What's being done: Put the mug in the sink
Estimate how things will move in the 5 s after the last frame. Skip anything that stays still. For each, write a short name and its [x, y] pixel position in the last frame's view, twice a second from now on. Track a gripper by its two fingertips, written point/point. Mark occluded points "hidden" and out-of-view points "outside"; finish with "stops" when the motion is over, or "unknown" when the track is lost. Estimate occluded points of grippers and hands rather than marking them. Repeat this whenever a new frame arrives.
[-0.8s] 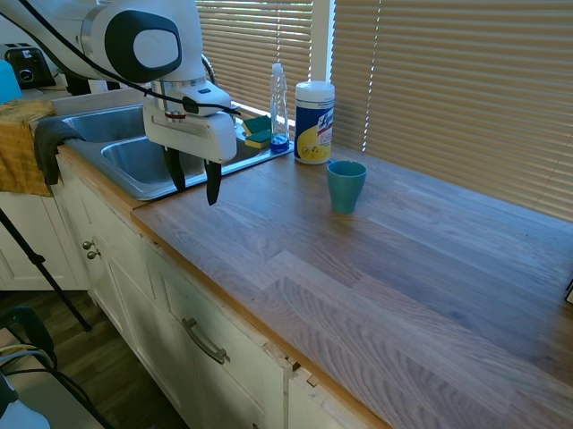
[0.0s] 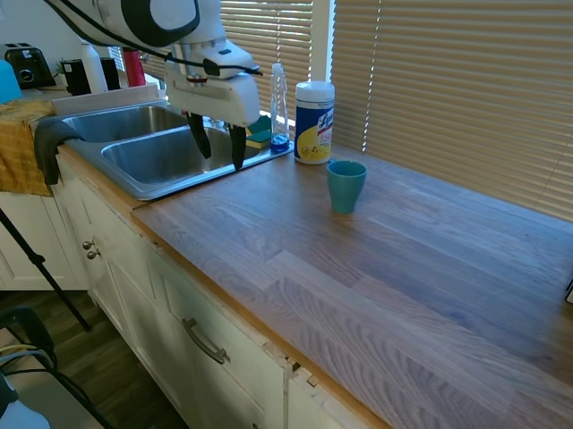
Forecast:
teal mug: [346, 186] [346, 186] [346, 186] [346, 186] [346, 186] [344, 186] [339, 188] [335, 179] [292, 142] [232, 131] hidden
gripper: [241, 165]/[212, 156] [290, 137]/[263, 129] [332, 147]/[311, 138] [340, 170]/[320, 160] [339, 179]/[319, 168] [337, 183]/[322, 175] [331, 181]/[324, 177] [327, 176]/[327, 175] [296, 134]/[296, 134] [219, 119]/[219, 119] [193, 135]/[192, 135]

